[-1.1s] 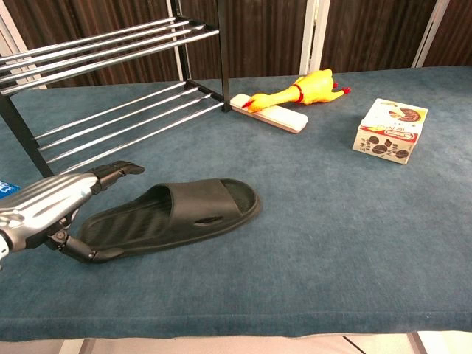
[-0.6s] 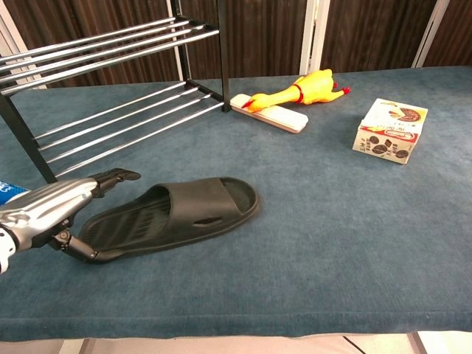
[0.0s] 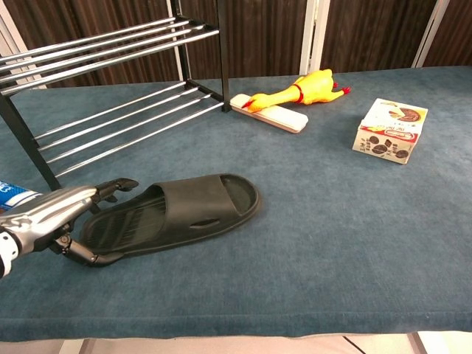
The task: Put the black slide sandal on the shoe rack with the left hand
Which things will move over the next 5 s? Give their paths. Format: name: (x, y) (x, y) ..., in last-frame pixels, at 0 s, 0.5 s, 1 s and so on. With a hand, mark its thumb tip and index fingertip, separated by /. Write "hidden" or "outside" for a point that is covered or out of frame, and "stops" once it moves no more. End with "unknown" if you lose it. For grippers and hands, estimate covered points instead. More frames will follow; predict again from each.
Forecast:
black slide sandal: (173, 214) (168, 211) (186, 145) (202, 54) (171, 9) (116, 9) (107, 33) (108, 35) (114, 36) stops
left robot hand: (122, 255)/(138, 184) (120, 249)/(136, 192) (134, 181)/(145, 122) (161, 90)/(157, 41) (151, 37)/(137, 0) (104, 26)/(82, 2) (94, 50)/(67, 12) (100, 50)/(68, 12) (120, 30)/(89, 1) (132, 21)/(110, 0) (107, 17)/(85, 1)

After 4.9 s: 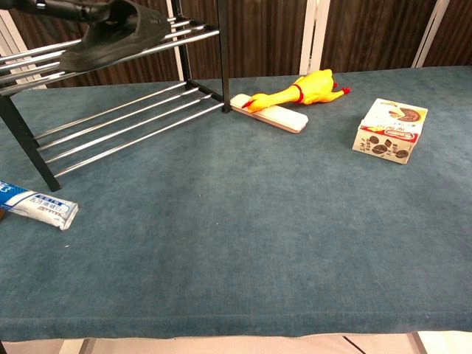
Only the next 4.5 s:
left robot hand: (118, 10)/(92, 0) (76, 41)/(63, 10) (87, 58)/(77, 28) (122, 66)/(111, 29) (148, 50)/(133, 15) (167, 20)/(147, 0) (209, 36)/(201, 6) (196, 39)/(187, 9) (182, 33)/(172, 3) (187, 31)/(179, 4)

